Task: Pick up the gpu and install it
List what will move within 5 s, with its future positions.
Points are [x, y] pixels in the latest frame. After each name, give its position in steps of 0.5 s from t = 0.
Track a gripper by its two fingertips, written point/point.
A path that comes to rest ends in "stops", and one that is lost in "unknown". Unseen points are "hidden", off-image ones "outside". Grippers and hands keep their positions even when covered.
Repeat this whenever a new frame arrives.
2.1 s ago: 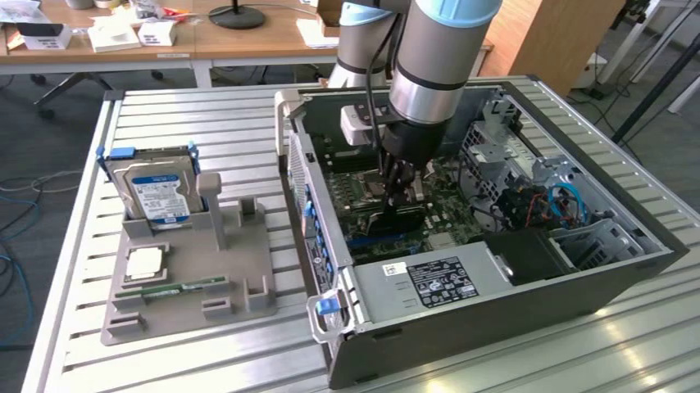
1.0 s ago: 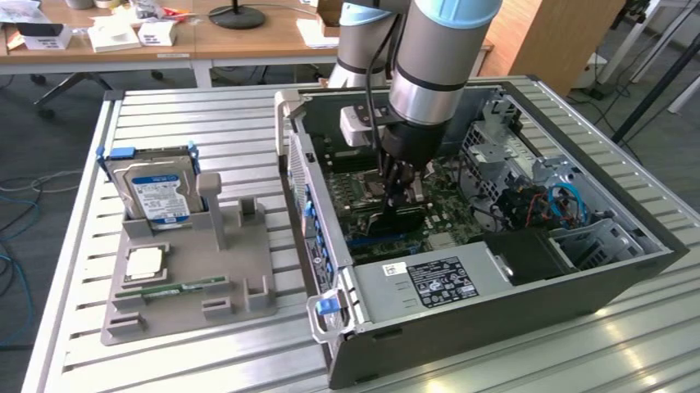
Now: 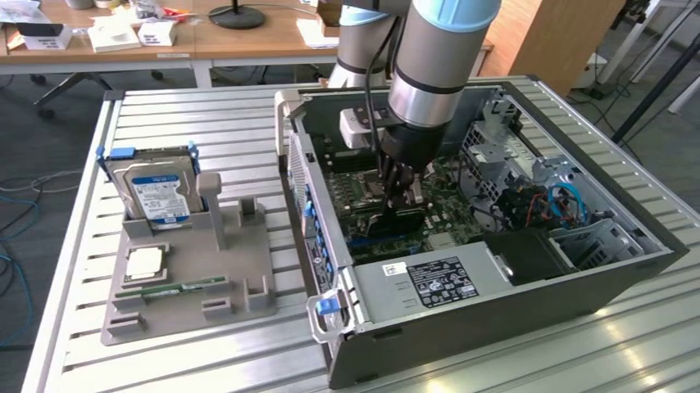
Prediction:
gripper: [385, 211]/[385, 211] [385, 212]/[385, 212] [384, 213]/[384, 213] [384, 213]/[384, 213] [385, 209]/[385, 209] [387, 205]/[387, 205] [388, 200]/[388, 200] [389, 197]/[389, 197] [391, 191]/[391, 191] [392, 187]/[392, 187] [392, 186]/[392, 186]

